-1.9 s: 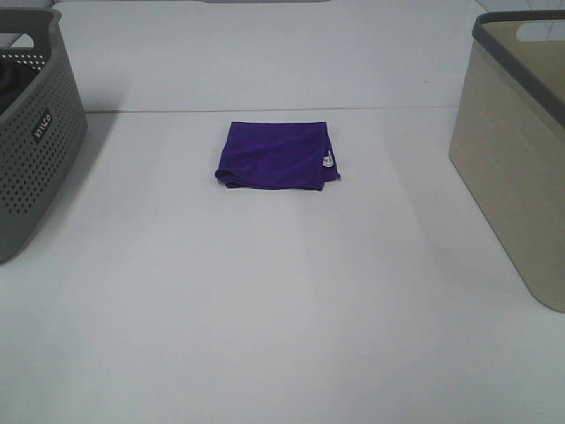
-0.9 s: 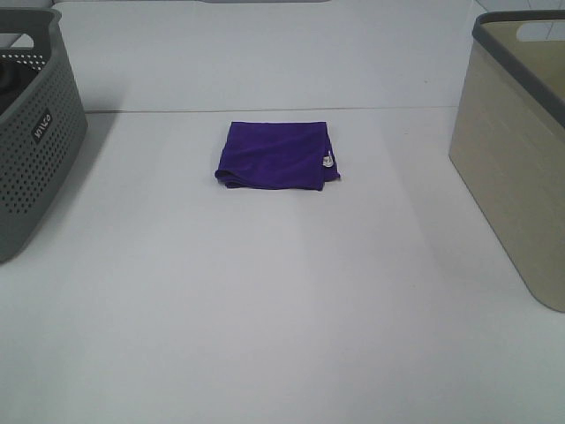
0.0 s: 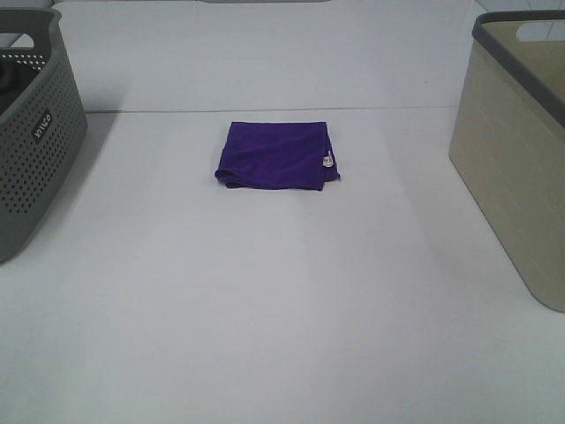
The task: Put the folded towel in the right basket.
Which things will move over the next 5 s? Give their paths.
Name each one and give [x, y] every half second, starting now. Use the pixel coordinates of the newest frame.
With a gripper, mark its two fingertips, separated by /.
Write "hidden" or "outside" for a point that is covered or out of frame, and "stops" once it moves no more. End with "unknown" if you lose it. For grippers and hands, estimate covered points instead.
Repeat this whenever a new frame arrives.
black robot gripper: outside outside outside outside outside outside outside [391, 23]/[451, 49] [326, 91]/[376, 115] [316, 123]/[361, 145] [313, 137]/[355, 159]

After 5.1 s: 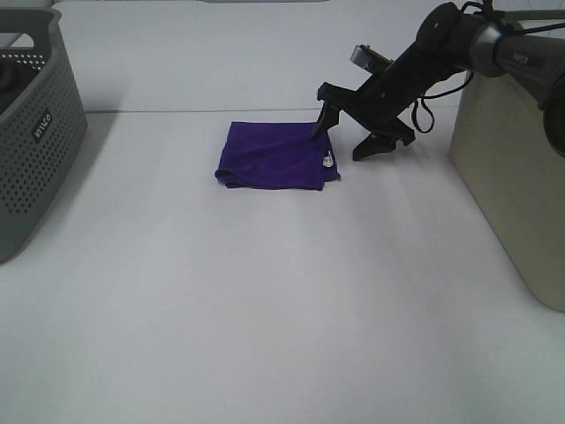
folded purple towel: [277, 155] [265, 155] [301, 117] [336, 80] [388, 42] [514, 7] hidden hidden hidden hidden hidden
black robot gripper: [313, 139]/[355, 160] [267, 145]/[310, 155] outside outside outside outside outside outside outside outside outside

